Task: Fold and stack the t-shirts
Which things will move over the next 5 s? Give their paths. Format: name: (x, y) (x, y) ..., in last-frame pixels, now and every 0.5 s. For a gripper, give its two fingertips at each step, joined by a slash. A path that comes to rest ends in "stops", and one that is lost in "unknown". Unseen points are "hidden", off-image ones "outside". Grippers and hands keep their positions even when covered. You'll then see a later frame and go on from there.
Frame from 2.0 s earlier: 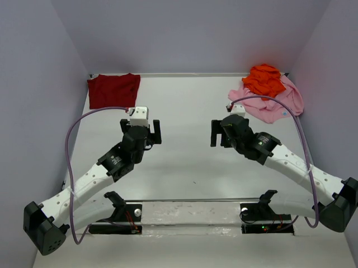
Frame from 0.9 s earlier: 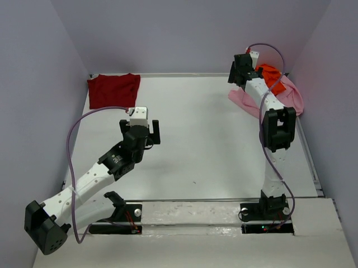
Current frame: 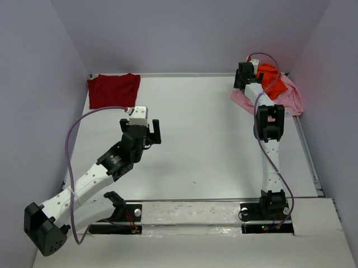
orange t-shirt: (266, 81) (266, 81) (267, 81) (256, 65) (216, 101) (198, 132) (189, 155) (191, 155) (202, 155) (203, 155) (205, 154)
robot's right gripper: (243, 85)/(257, 88) (247, 82)/(259, 84) (257, 83)/(257, 83) (269, 41)/(269, 41) (217, 56)/(217, 56) (212, 84)/(212, 84) (220, 140)/(220, 140) (237, 136)/(237, 136) (230, 136)/(246, 136) (198, 148)/(213, 143) (176, 168)/(187, 161)

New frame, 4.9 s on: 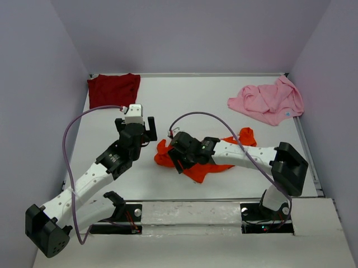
orange t-shirt: (205, 154) (205, 154) (205, 154) (206, 152) (209, 145) (217, 143) (224, 144) (226, 146) stops
robot's left gripper: (131, 126)/(152, 126) (132, 126)/(152, 126) (132, 126)/(152, 126) (132, 126)/(152, 126) (132, 126)/(152, 126) (152, 131)/(170, 131) (164, 138)/(181, 136) (179, 131)/(193, 128) (178, 132)/(189, 130) (175, 135)/(187, 133) (182, 137)/(182, 137)
robot's right gripper: (177, 167)/(188, 160) (174, 170)/(184, 163) (179, 165)/(179, 165) (186, 145)/(186, 145) (223, 100)/(223, 100) (256, 92)/(256, 92) (270, 93)/(270, 93) (265, 98)/(265, 98) (265, 100)/(265, 100) stops

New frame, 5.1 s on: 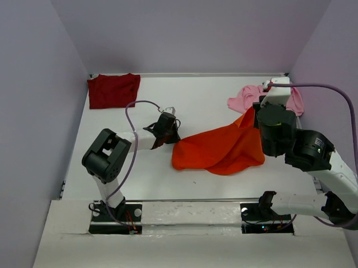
orange t-shirt: (225, 147) (217, 137) (198, 116) (204, 123) (211, 120) (200, 88) (196, 109) (209, 152) (202, 135) (194, 136) (192, 135)
robot's left gripper: (179, 138)/(179, 138) (167, 101)/(167, 101) (123, 83)/(123, 83) (110, 79)/(110, 79) (140, 86)/(140, 86) (132, 66)/(132, 66) (136, 105)/(136, 105) (123, 103)/(123, 103) (130, 78)/(130, 78) (139, 101)/(139, 101) (140, 96)/(140, 96)
robot's right gripper: (263, 102)/(263, 102) (260, 106)/(260, 106) (285, 75)/(285, 75) (323, 63)/(323, 63) (246, 64)/(246, 64) (244, 52)/(244, 52) (259, 86)/(259, 86) (292, 87)/(292, 87) (236, 56)/(236, 56) (222, 91)/(222, 91) (223, 89)/(223, 89)

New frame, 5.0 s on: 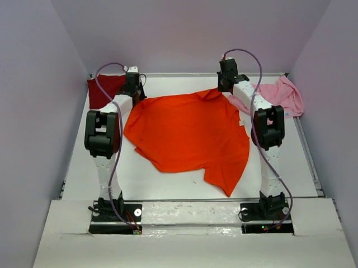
orange t-shirt: (192, 136) (193, 129) (191, 133) (195, 131) (192, 136) (193, 132) (195, 124) (194, 118) (190, 124) (189, 129) (192, 132)
robot's left gripper: (140, 96)/(140, 96) (133, 76)/(133, 76) (103, 109)/(103, 109) (114, 57)/(114, 57) (133, 94)/(133, 94) (143, 91)/(143, 91) (153, 70)/(153, 70) (133, 66)/(133, 66) (101, 92)/(101, 92) (133, 65)/(133, 65) (144, 92)/(144, 92)
robot's right gripper: (223, 89)/(223, 89) (237, 73)/(237, 73) (276, 100)/(276, 100) (269, 30)/(269, 30) (223, 80)/(223, 80) (227, 84)/(227, 84) (234, 75)/(234, 75) (250, 73)/(250, 73) (286, 79)/(286, 79) (245, 40)/(245, 40) (227, 88)/(227, 88)

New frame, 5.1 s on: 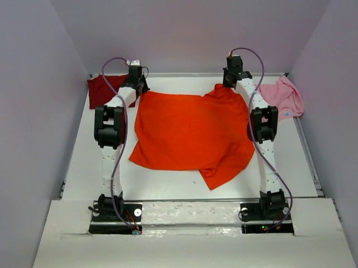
orange t-shirt: (193, 133) (193, 133) (194, 133) (195, 140) (195, 141) stops
robot's left gripper: (145, 89)/(145, 89) (144, 84)/(144, 84) (142, 90)/(142, 90) (144, 103)/(144, 103) (142, 118)/(142, 118) (139, 108)/(139, 108) (141, 117)/(141, 117) (133, 136)/(141, 132) (128, 118)/(139, 112) (131, 127)/(141, 122) (131, 130)/(141, 126)
robot's right gripper: (227, 85)/(227, 85) (233, 77)/(233, 77) (241, 92)/(241, 92) (244, 112)/(244, 112) (239, 118)/(249, 120) (232, 106)/(244, 108) (221, 117)/(232, 120) stops

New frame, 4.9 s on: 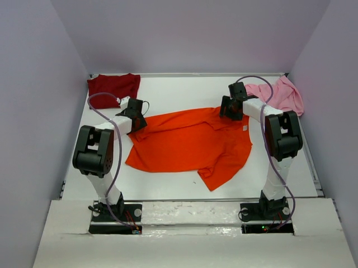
robot's left gripper: (131, 130)/(141, 125) (132, 125)/(140, 121) (130, 119)/(134, 118) (131, 119)/(131, 119) (130, 109)/(130, 109) (130, 101)/(130, 101) (120, 111)/(130, 106) (136, 137)/(144, 130) (129, 136)/(137, 130) (118, 147)/(127, 140) (118, 153)/(128, 146)

